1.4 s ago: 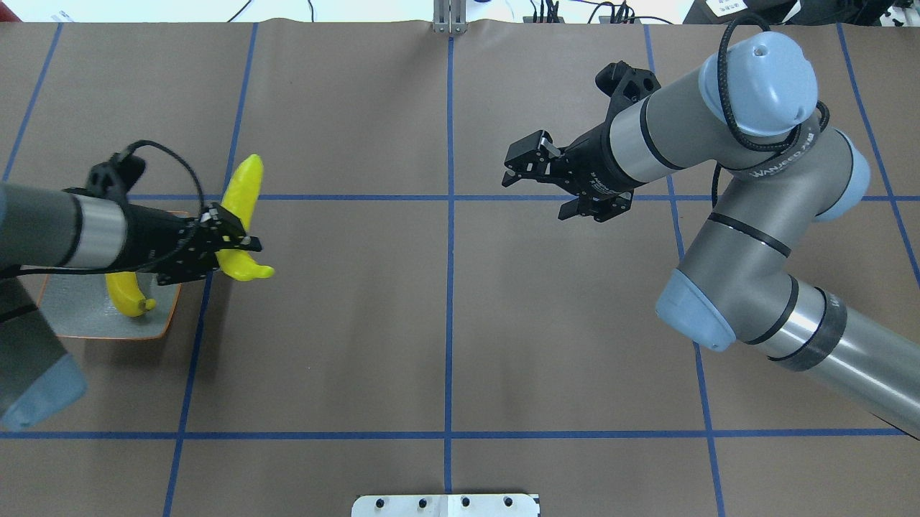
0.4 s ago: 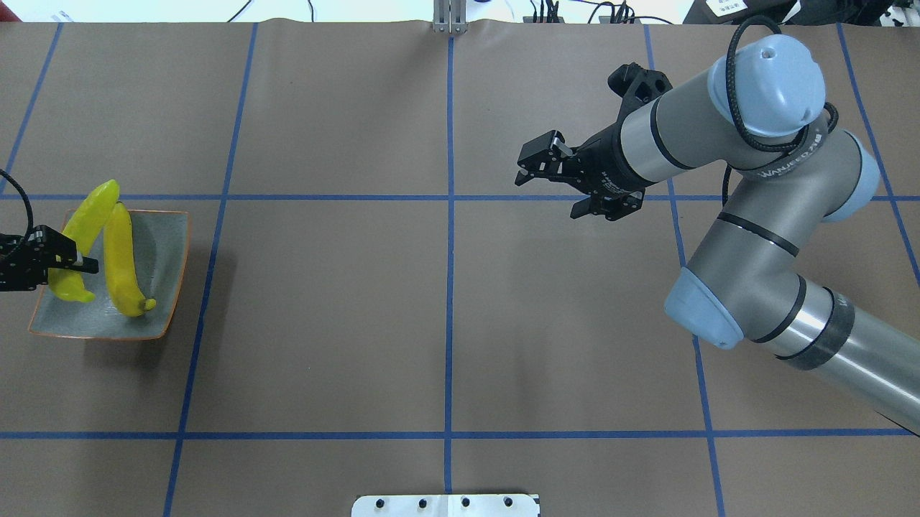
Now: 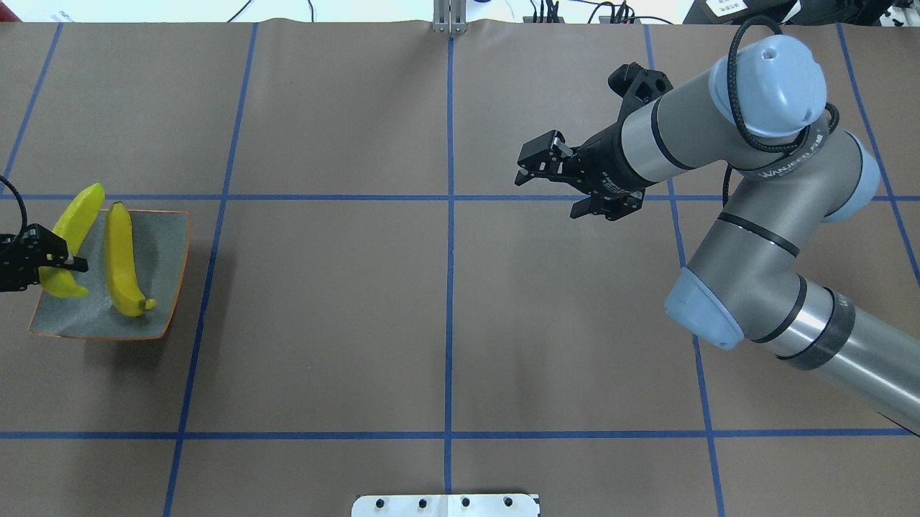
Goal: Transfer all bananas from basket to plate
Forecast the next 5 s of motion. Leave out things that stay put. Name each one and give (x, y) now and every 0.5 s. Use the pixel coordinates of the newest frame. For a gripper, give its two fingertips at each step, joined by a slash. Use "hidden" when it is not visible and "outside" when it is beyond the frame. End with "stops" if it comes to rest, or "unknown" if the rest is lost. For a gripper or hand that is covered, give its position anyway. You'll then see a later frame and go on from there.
slender yellow banana: (69, 241) (79, 247) (88, 253) (96, 258) (96, 258) (96, 258) hidden hidden hidden hidden hidden
robot's left gripper: (72, 279)/(87, 267) (66, 278)/(91, 259) (60, 272)/(96, 243) (70, 227)/(104, 195) (115, 171)/(153, 134) (179, 164)/(219, 125) (254, 188)/(295, 153) (269, 198)/(311, 163) (276, 203)/(318, 170) stops
robot's right gripper: (516, 182)/(566, 212) (517, 181)/(567, 211) (537, 171)/(586, 202) (619, 167)/(668, 191) (742, 184)/(793, 193) (874, 189)/outside outside outside outside outside outside

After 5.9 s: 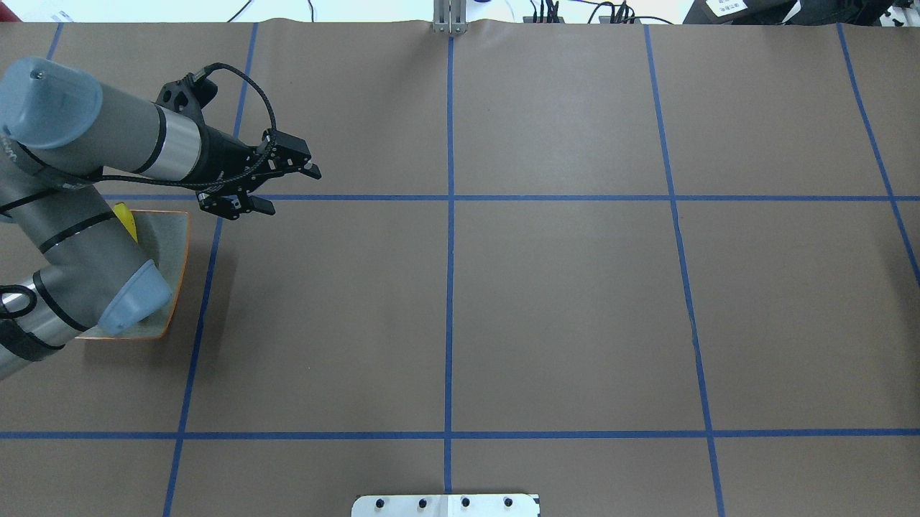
curved yellow banana: hidden hidden hidden hidden hidden hidden hidden (681, 128) (547, 189) (492, 223) (468, 235)
robot's left gripper: (275, 207)/(317, 174) (275, 207)/(317, 175) (275, 207)/(316, 175) (275, 208)/(317, 176) (276, 207)/(318, 175) (277, 207)/(319, 175) (278, 207)/(320, 176) (302, 195)/(344, 163) (344, 193)/(388, 162) (378, 202)/(424, 172) (400, 219)/(448, 190)
robot's right gripper: outside outside outside outside outside outside (852, 145)/(867, 145) (642, 176)/(660, 179) (540, 240)/(560, 242) (479, 280)/(500, 283) (460, 290)/(481, 293)

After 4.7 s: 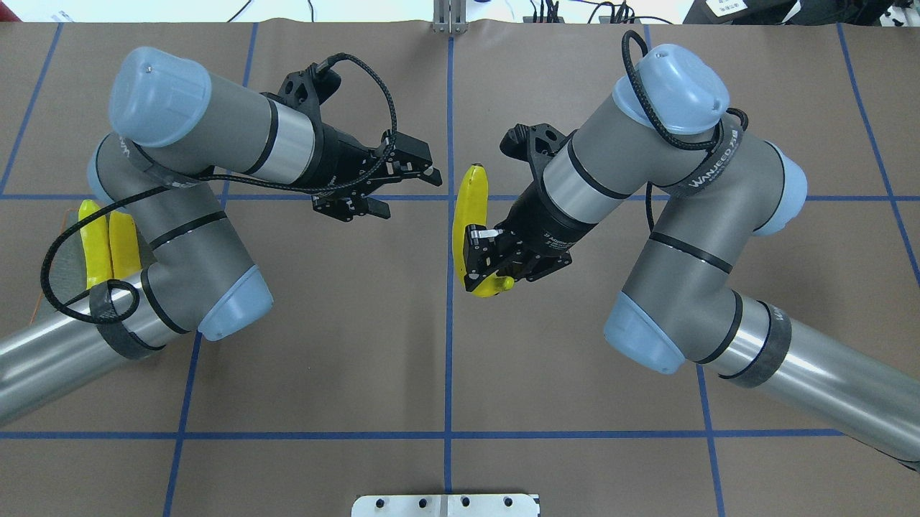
curved yellow banana: (473, 234) (465, 237) (461, 245) (457, 251) (457, 252) (457, 257) (457, 263) (456, 268) (440, 257) (374, 234) (236, 226)
robot's left gripper: (390, 210)/(437, 180) (404, 222)/(452, 193) (414, 232)/(463, 204) (425, 248)/(474, 223) (434, 260)/(478, 238) (449, 269)/(477, 256) (449, 271)/(469, 262) (448, 272)/(467, 264) (429, 261)/(447, 252) (343, 234)/(359, 224) (224, 238)/(239, 229)
robot's right gripper: (466, 288)/(487, 290) (458, 291)/(479, 294) (453, 301)/(475, 304) (449, 308)/(471, 311) (449, 310)/(471, 312) (453, 313)/(474, 315) (450, 318)/(479, 322) (435, 311)/(496, 321) (468, 270)/(527, 286) (539, 204)/(593, 229) (570, 187)/(622, 215)

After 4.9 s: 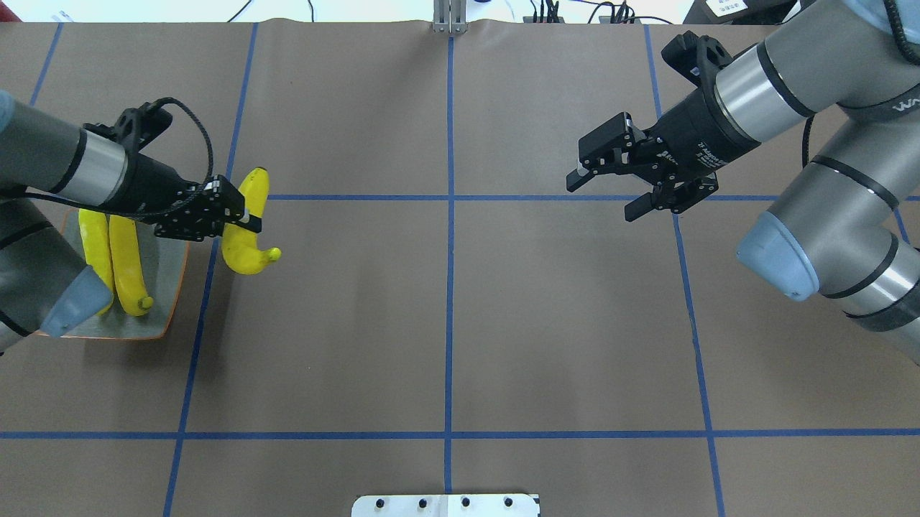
curved yellow banana: (246, 225) (210, 226) (174, 226) (144, 230) (142, 247) stops
robot's left gripper: (249, 235)/(264, 227) (175, 242)/(189, 233) (145, 238)/(159, 229) (137, 237)/(156, 225) (114, 233)/(150, 209) (48, 188)/(80, 158) (19, 146)/(56, 127) stops
robot's right gripper: (567, 188)/(619, 216) (574, 188)/(626, 215) (573, 187)/(624, 214) (574, 186)/(625, 214) (578, 181)/(630, 209) (620, 159)/(670, 188) (736, 185)/(781, 200) (861, 197)/(914, 194) outside outside outside

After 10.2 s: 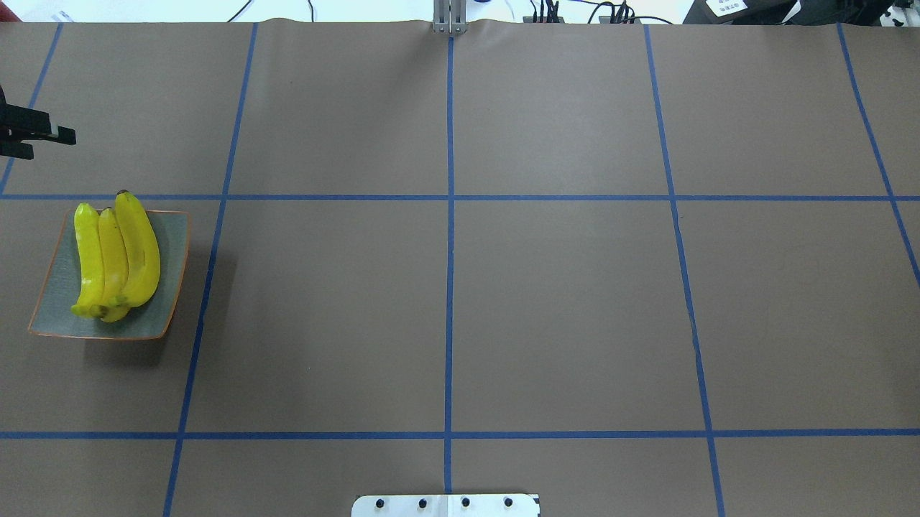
robot's right gripper: outside outside outside outside outside outside outside outside outside outside (918, 69)/outside

